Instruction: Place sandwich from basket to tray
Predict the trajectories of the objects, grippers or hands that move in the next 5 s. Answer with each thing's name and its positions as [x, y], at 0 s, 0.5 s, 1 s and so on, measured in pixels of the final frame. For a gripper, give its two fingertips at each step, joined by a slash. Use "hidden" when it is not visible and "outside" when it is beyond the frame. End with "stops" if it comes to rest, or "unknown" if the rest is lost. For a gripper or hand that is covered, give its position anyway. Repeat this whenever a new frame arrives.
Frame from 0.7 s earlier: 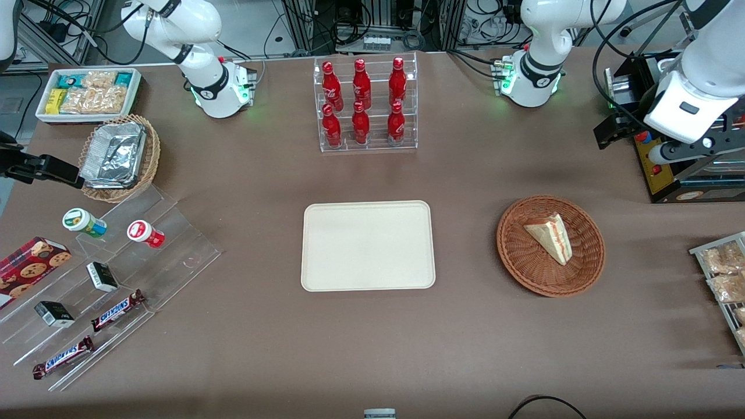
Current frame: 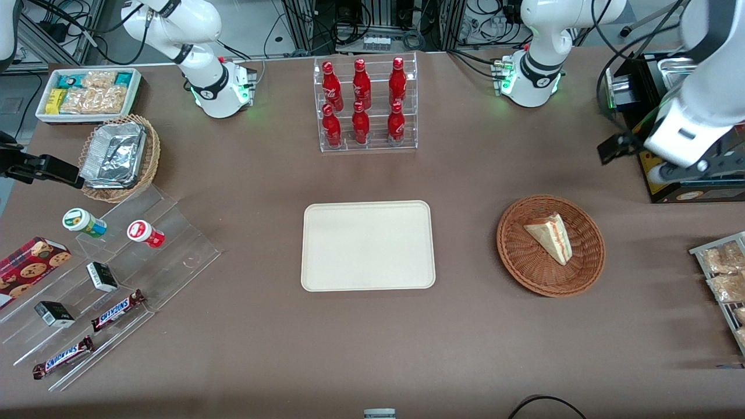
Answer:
triangular sandwich: [551, 237] [551, 237] [551, 237] [550, 237] [550, 235] [549, 234] [493, 230] [425, 229] [397, 236] stops
gripper: [605, 161]/[651, 153] [570, 212]/[604, 198] [546, 230]/[574, 213] [543, 236]/[568, 219] [551, 230]/[560, 223] [554, 221]/[558, 218] [496, 209]/[501, 207] [426, 210]/[431, 209] [398, 219]/[403, 219] [397, 228]/[402, 228] [394, 230]/[403, 230]

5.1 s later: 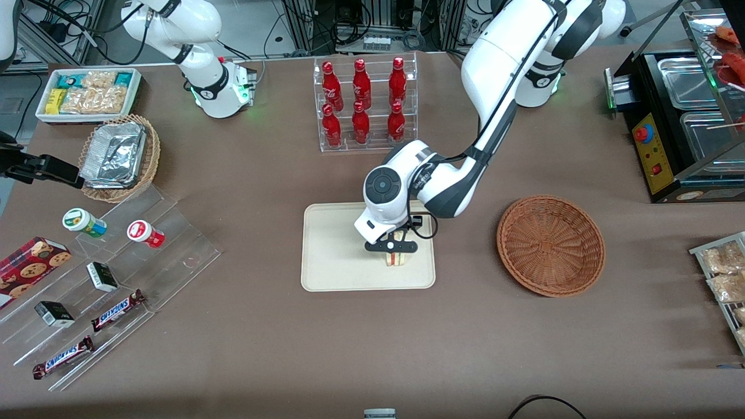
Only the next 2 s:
gripper: [391, 230]/[406, 230] [381, 234]/[414, 234] [418, 250]/[453, 244] [479, 256]/[517, 249] [547, 221]/[590, 217]

